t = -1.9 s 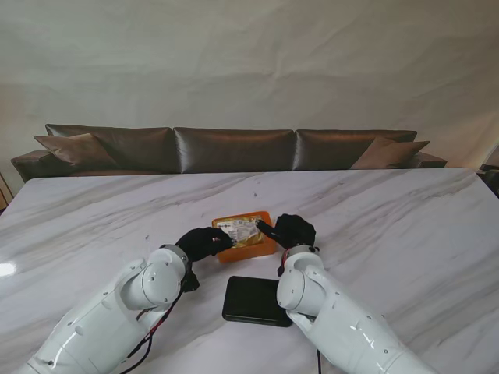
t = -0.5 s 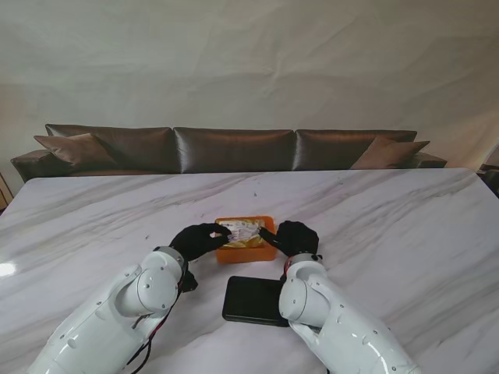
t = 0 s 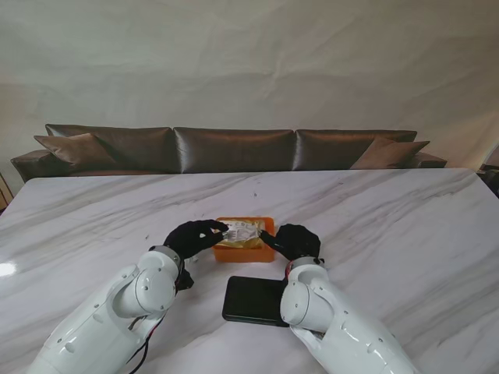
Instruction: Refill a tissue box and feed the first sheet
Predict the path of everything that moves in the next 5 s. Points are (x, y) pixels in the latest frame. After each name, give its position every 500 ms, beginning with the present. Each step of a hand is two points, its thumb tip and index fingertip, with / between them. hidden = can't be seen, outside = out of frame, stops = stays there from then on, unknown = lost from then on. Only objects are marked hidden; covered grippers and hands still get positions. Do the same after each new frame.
black tissue box lid: (258, 302) (258, 302) (258, 302) (258, 301) (245, 299) (236, 297) stops
left black-gloved robot hand: (225, 235)/(228, 228) (222, 241)/(223, 243) (218, 247)/(219, 258) (214, 253)/(215, 272) (209, 254)/(211, 272) (207, 256)/(208, 271) (200, 255)/(204, 271) (192, 253)/(198, 270) (190, 254)/(198, 272) (195, 253)/(202, 271) (198, 252)/(205, 269)
right black-gloved robot hand: (259, 232)/(275, 234) (262, 249)/(280, 252) (265, 265)/(285, 271) (268, 281)/(290, 289) (256, 278)/(277, 285) (253, 271)/(270, 282) (264, 265)/(276, 280) (276, 261)/(285, 278) (274, 259)/(282, 277) (269, 263)/(277, 281) (265, 264)/(272, 282)

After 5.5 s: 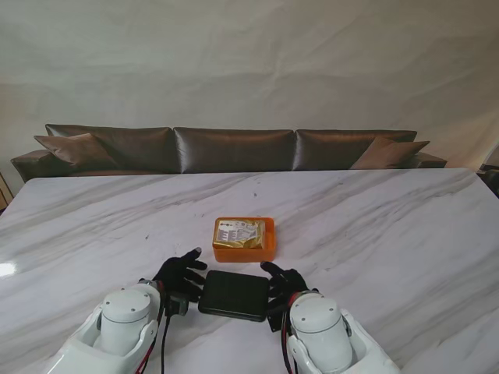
black tissue box lid: (235, 296) (235, 295) (234, 297) (233, 299) (230, 299) (225, 297) stops
left black-gloved robot hand: (200, 249)/(207, 266) (200, 248)/(208, 265) (201, 248)/(209, 265) (202, 247)/(209, 264) (203, 242)/(210, 258) (203, 236)/(211, 252) (205, 233)/(213, 249) (206, 233)/(214, 249) (206, 237)/(213, 253) stops
right black-gloved robot hand: (261, 264)/(269, 282) (260, 263)/(269, 281) (259, 266)/(268, 284) (256, 267)/(267, 286) (252, 268)/(263, 288) (246, 270)/(259, 290) (243, 269)/(256, 288) (242, 269)/(254, 287) (246, 270)/(257, 288) (249, 270)/(259, 289) (249, 267)/(258, 287)

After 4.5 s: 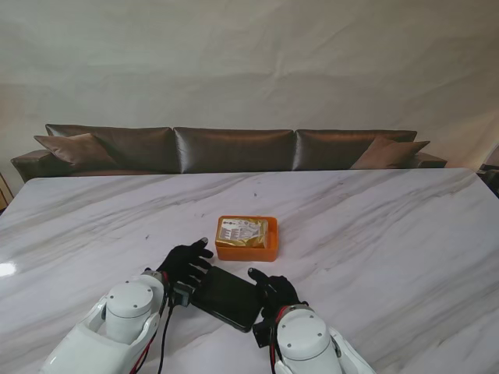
black tissue box lid: (226, 298) (226, 297) (227, 292) (227, 288) (225, 289) (223, 289) (222, 291) (222, 292) (223, 285) (226, 272) (231, 258)
left black-gloved robot hand: (206, 239)/(213, 255) (206, 238)/(213, 254) (207, 234)/(215, 249) (208, 231)/(216, 245) (208, 232)/(215, 246) (206, 234)/(213, 249) (206, 235)/(211, 250) (207, 233)/(212, 248) (210, 227)/(214, 242) (214, 216)/(218, 231) (220, 202)/(222, 218)
right black-gloved robot hand: (249, 270)/(259, 289) (249, 267)/(258, 287) (247, 264)/(257, 285) (246, 263)/(256, 284) (243, 264)/(254, 284) (241, 263)/(253, 283) (243, 262)/(253, 282) (244, 261)/(254, 281) (243, 254)/(254, 274) (244, 240)/(256, 260) (247, 225)/(258, 244)

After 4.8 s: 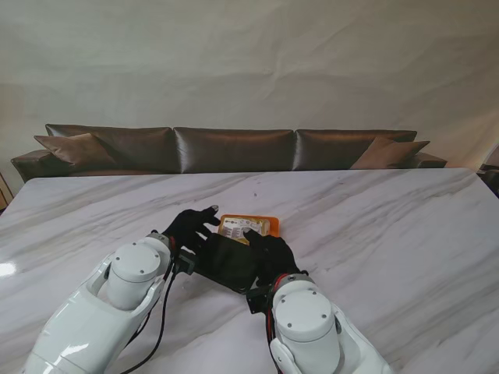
black tissue box lid: (228, 263) (235, 249) (240, 240) (244, 233) (246, 230) (247, 230) (247, 230) (246, 231) (245, 232) (249, 228) (251, 227)
left black-gloved robot hand: (217, 207)/(220, 223) (224, 193)/(227, 209) (229, 184)/(231, 201) (232, 179)/(234, 195) (232, 178)/(233, 195) (233, 181)/(234, 198) stops
right black-gloved robot hand: (245, 230)/(258, 250) (252, 216)/(259, 233) (257, 207)/(261, 223) (262, 199)/(266, 216) (263, 193)/(267, 211) (261, 190)/(266, 208) (260, 190)/(265, 208) (260, 191)/(267, 210) (259, 195)/(266, 213) (260, 192)/(267, 209) (260, 196)/(270, 209)

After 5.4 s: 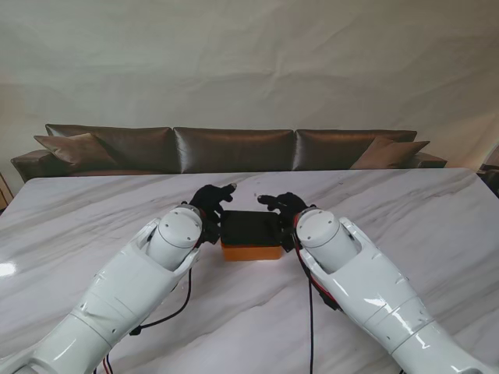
left black-gloved robot hand: (235, 185)/(232, 200) (235, 190)/(232, 204) (233, 188)/(230, 199) (229, 184)/(225, 193) (225, 183)/(218, 191) (220, 189)/(213, 200) (219, 197)/(212, 210) (225, 200)/(218, 217) (230, 199)/(222, 217) (230, 201)/(223, 217) (223, 214)/(216, 224)
right black-gloved robot hand: (258, 198)/(268, 209) (257, 199)/(268, 209) (258, 201)/(268, 211) (259, 201)/(272, 213) (263, 202)/(279, 213) (272, 206)/(290, 218) (277, 211)/(295, 225) (272, 218)/(288, 232) (268, 224)/(283, 237) (267, 228)/(282, 240) (267, 231)/(281, 243)

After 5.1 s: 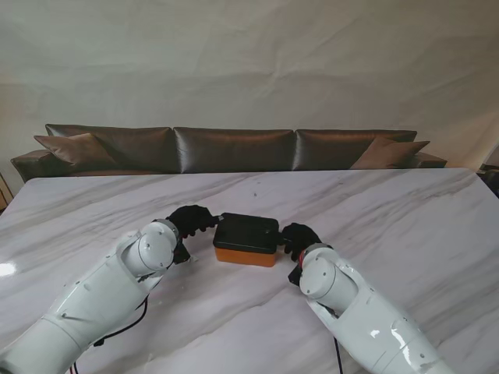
left black-gloved robot hand: (222, 217)/(214, 226) (222, 227)/(212, 231) (223, 229)/(213, 232) (222, 226)/(207, 232) (223, 218)/(208, 227) (228, 214)/(214, 224) (229, 216)/(214, 224) (229, 220)/(215, 225) (229, 221)/(215, 225) (228, 224)/(216, 223) (224, 225)/(214, 225)

